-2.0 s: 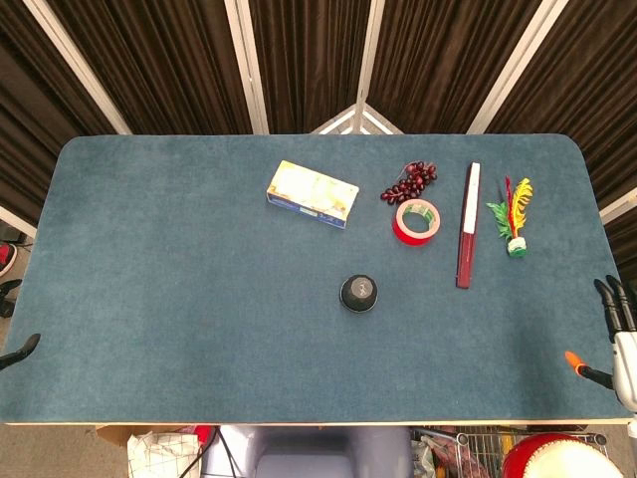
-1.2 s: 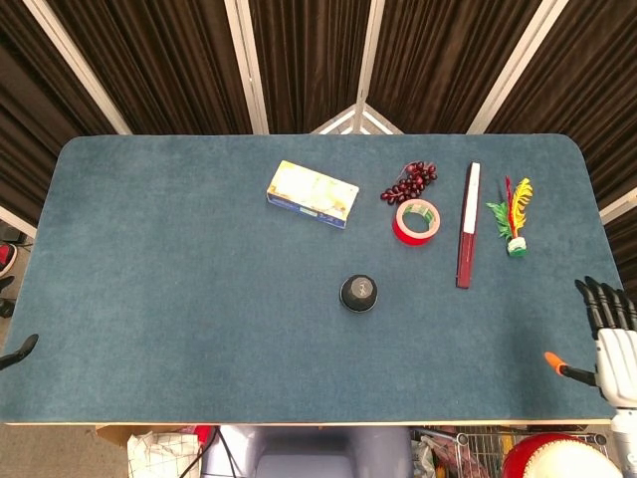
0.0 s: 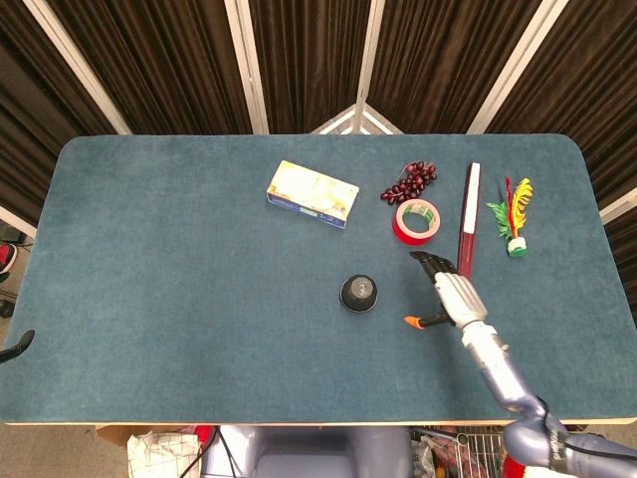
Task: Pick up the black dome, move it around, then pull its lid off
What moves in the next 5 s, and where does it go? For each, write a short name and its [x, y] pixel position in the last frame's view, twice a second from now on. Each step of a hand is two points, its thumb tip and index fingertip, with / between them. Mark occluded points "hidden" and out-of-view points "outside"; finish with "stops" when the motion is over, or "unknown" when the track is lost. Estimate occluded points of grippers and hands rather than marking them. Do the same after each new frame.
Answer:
black dome lid: [359, 292] [359, 292] [359, 292] [359, 292] [357, 292] [357, 292] [357, 292] [357, 292] [354, 289] [352, 277] [365, 245]
round dome base with white dice: [358, 295] [358, 295] [358, 295] [358, 295] [357, 295] [357, 295] [357, 295] [357, 295] [353, 291] [351, 279] [362, 247]
left robot hand: [33, 332]/[9, 274] [35, 332]/[12, 275] [35, 332]/[13, 275] [35, 331]/[12, 274] [35, 330]/[12, 274] [38, 331]/[16, 276] [42, 332]/[22, 277] stops
right robot hand: [406, 319]/[411, 253] [382, 322]/[382, 259] [363, 323]/[361, 264] [353, 322]/[350, 265] [349, 316]/[346, 265] [350, 316]/[346, 267] [351, 315]/[347, 272] [350, 314]/[347, 275] [347, 311]/[344, 272] [343, 300]/[341, 258] [350, 270]/[351, 226]

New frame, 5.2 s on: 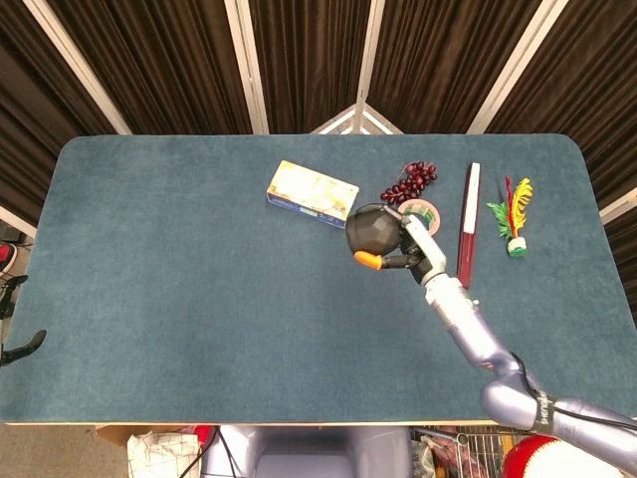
black dome lid: [373, 230] [392, 226] [421, 228] [380, 250] [403, 241] [428, 231] [411, 235] [395, 262] [391, 275] [389, 287] [385, 295]
round dome base with white dice: [369, 231] [387, 227] [423, 230] [376, 250] [401, 242] [430, 233] [407, 236] [392, 263] [390, 277] [389, 289] [385, 297]
right robot hand: [355, 255]/[357, 211] [372, 253]/[377, 203] [411, 249]/[411, 205] [362, 274]/[364, 228] [386, 266]/[390, 216] [416, 255]/[420, 207] [389, 259]/[397, 211] [380, 285]/[383, 239] [381, 298]/[379, 255] [382, 309]/[377, 267] [379, 317]/[374, 276]

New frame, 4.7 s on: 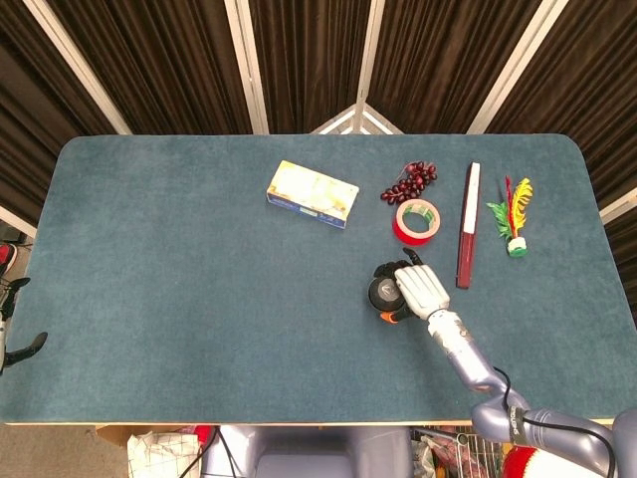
black dome lid: [387, 293] [384, 297] [380, 304] [380, 304] [380, 304] [380, 304] [380, 297] [388, 289] [422, 289] [427, 303] [428, 302]
round dome base with white dice: [387, 295] [384, 299] [380, 306] [380, 306] [380, 306] [380, 306] [375, 304] [370, 302] stops
right robot hand: [381, 315]/[375, 274] [378, 319]/[373, 278] [375, 326]/[368, 286] [377, 327]/[366, 277] [379, 325]/[368, 276] [379, 323]/[371, 282] [377, 316]/[372, 277] [384, 308]/[380, 268] [417, 307]/[415, 268] [423, 321]/[421, 283] [428, 319]/[422, 275]

